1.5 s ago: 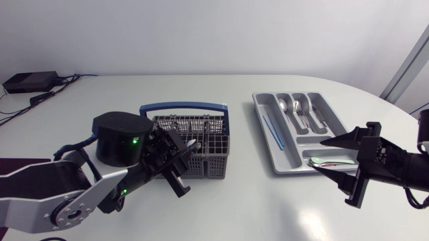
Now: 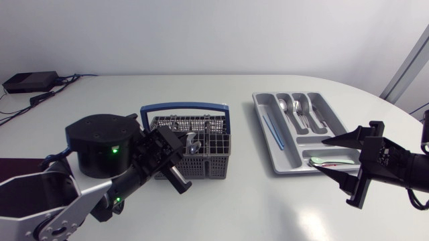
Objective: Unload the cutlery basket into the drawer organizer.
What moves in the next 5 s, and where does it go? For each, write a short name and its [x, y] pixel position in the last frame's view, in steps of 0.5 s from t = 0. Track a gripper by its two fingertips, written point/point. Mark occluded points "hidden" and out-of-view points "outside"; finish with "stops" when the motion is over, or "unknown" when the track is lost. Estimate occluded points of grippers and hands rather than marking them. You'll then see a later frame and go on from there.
robot's left gripper: [187, 140]/[187, 140] [183, 140]/[184, 141] [182, 135]/[182, 135] [187, 135]/[187, 135] [181, 126]/[181, 126] [184, 135]/[184, 135] [186, 138]/[186, 138] [186, 139]/[186, 139] [187, 139]/[187, 139] [187, 137]/[187, 137] [186, 130]/[186, 130]
robot's right gripper: [312, 168]/[321, 143] [311, 169]/[320, 144] [311, 169]/[320, 144] [311, 169]/[320, 144] [310, 169]/[319, 144] [298, 175]/[306, 148] [252, 159]/[256, 147] [218, 139]/[218, 139] [208, 145]/[208, 145] stops

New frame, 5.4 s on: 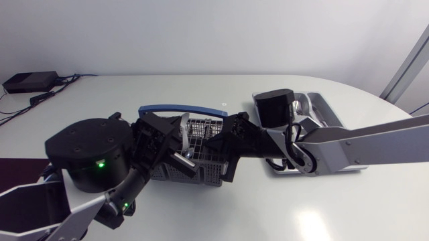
white plastic spoon: [184, 133] [183, 120] [183, 106] [182, 92] [196, 90] [203, 93] [206, 93] [208, 92] [224, 100] [265, 118] [304, 127]
robot's left gripper: [181, 122]/[181, 122] [175, 104]/[175, 105] [168, 86]/[168, 86] [171, 81]/[171, 81] [189, 81]/[189, 81] [194, 82]/[194, 82] [194, 82]/[194, 82] [188, 78]/[201, 81] [158, 42]/[180, 43] [155, 38]/[178, 42] [178, 79]/[197, 91]
robot's right gripper: [204, 146]/[204, 146] [204, 146]/[204, 146] [217, 113]/[221, 107] [202, 114]/[217, 99] [190, 105]/[209, 90] [194, 104]/[208, 93] [203, 95]/[205, 93] [204, 92]/[204, 92] [214, 96]/[215, 96] [266, 116]/[267, 115] [301, 127]/[301, 127]

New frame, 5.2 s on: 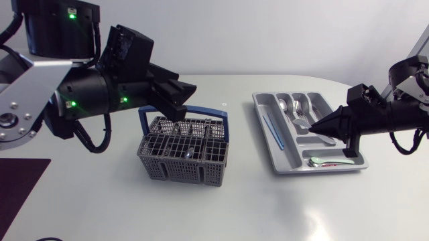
white plastic spoon: [313, 131] [324, 145] [332, 156] [331, 158] [329, 161] stops
robot's left gripper: [180, 83]/[198, 96] [183, 88]/[200, 102] [188, 91]/[205, 106] [192, 97]/[208, 116] [196, 108]/[210, 131] [186, 128]/[197, 153] [176, 145]/[189, 168] [177, 151]/[192, 174] [184, 153]/[197, 174] [184, 149]/[196, 165] [186, 151]/[196, 164]
robot's right gripper: [308, 131]/[308, 131] [321, 141]/[321, 140] [330, 156]/[330, 156] [328, 159]/[327, 148] [329, 154]/[330, 132] [321, 165]/[324, 139] [302, 167]/[310, 139] [299, 167]/[306, 140] [296, 170]/[303, 142] [298, 172]/[305, 145] [301, 174]/[308, 147]

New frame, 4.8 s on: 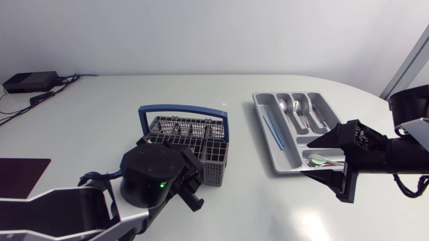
robot's left gripper: [185, 150]/[196, 164] [184, 149]/[193, 159] [182, 145]/[190, 154] [183, 137]/[191, 146] [186, 146]/[198, 161] [188, 151]/[200, 166] [182, 142]/[195, 157] [182, 138]/[196, 153] [180, 140]/[191, 150] [184, 144]/[185, 145] [184, 138]/[185, 139]
robot's right gripper: [299, 175]/[307, 147] [299, 171]/[307, 144] [296, 172]/[304, 146] [293, 174]/[301, 149] [293, 173]/[301, 148] [292, 176]/[300, 152] [292, 176]/[299, 152] stops

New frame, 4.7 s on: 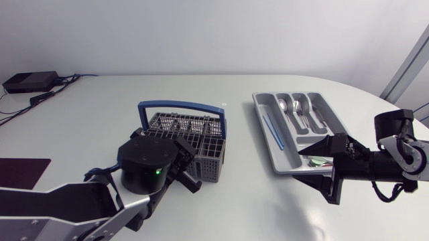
small metal spoon: hidden hidden hidden hidden [176, 121] [203, 115] [229, 113] [246, 119] [250, 121] [249, 122] [245, 129]
robot's left gripper: [184, 144]/[185, 144] [185, 135]/[186, 136] [186, 127]/[187, 128] [186, 119]/[187, 120] [177, 104]/[178, 106] [197, 90]/[198, 91] [224, 89]/[226, 89] [239, 96]/[240, 97] [242, 99]/[244, 99] [242, 99]/[244, 99] [235, 94]/[246, 98]
robot's right gripper: [291, 178]/[298, 154] [291, 179]/[298, 155] [290, 180]/[297, 156] [290, 180]/[296, 157] [283, 175]/[290, 150] [265, 151]/[277, 123] [253, 137]/[269, 112] [243, 121]/[257, 105] [243, 118]/[248, 111] [242, 117]/[242, 116] [236, 125]/[236, 125]

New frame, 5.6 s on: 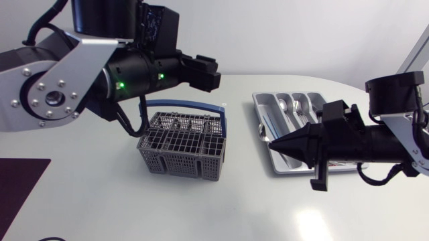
gray cutlery basket with blue handle: [182, 143] [182, 143] [182, 143] [182, 143] [182, 143] [182, 143] [185, 141] [188, 139] [191, 137] stops
small metal spoon: [274, 145] [312, 150] [324, 157] [330, 161] stops
robot's left gripper: [192, 67]/[219, 75] [147, 67]/[178, 80] [129, 88]/[158, 103] [120, 95]/[149, 109] [114, 94]/[144, 108] [102, 102]/[130, 114] [112, 131]/[136, 142] [127, 137]/[149, 150] [130, 138]/[152, 151] [132, 136]/[154, 149] [129, 135]/[151, 148]
robot's right gripper: [269, 147]/[269, 146] [301, 150]/[301, 150] [321, 162]/[321, 162] [323, 164]/[323, 161] [326, 160]/[324, 141] [283, 148]/[285, 126] [240, 148]/[241, 144] [231, 143]/[231, 142] [231, 138]/[231, 137] [230, 137]/[230, 137] [230, 143]/[233, 137]

